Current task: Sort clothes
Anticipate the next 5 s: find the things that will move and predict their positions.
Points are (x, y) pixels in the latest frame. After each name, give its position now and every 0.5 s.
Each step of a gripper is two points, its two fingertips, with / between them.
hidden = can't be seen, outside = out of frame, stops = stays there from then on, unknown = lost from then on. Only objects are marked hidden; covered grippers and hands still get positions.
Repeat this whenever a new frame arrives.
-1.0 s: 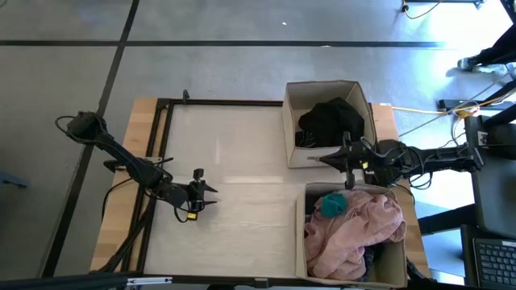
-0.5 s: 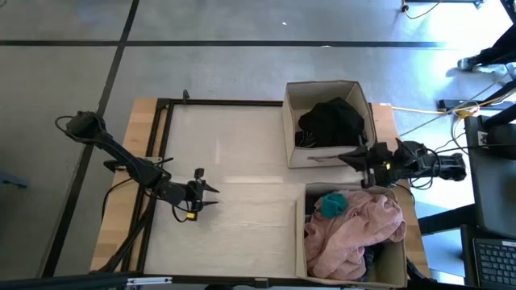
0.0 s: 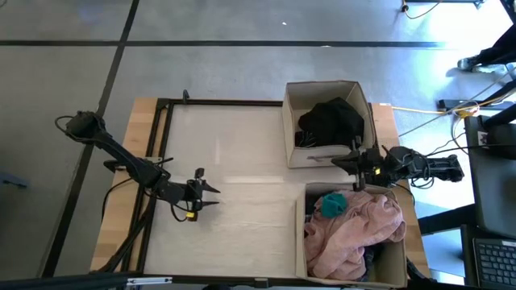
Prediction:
robot's left gripper: (220, 194)/(219, 203) (222, 193)/(221, 202) (221, 175)/(220, 184) (208, 152)/(209, 161) (203, 151)/(203, 160) stops

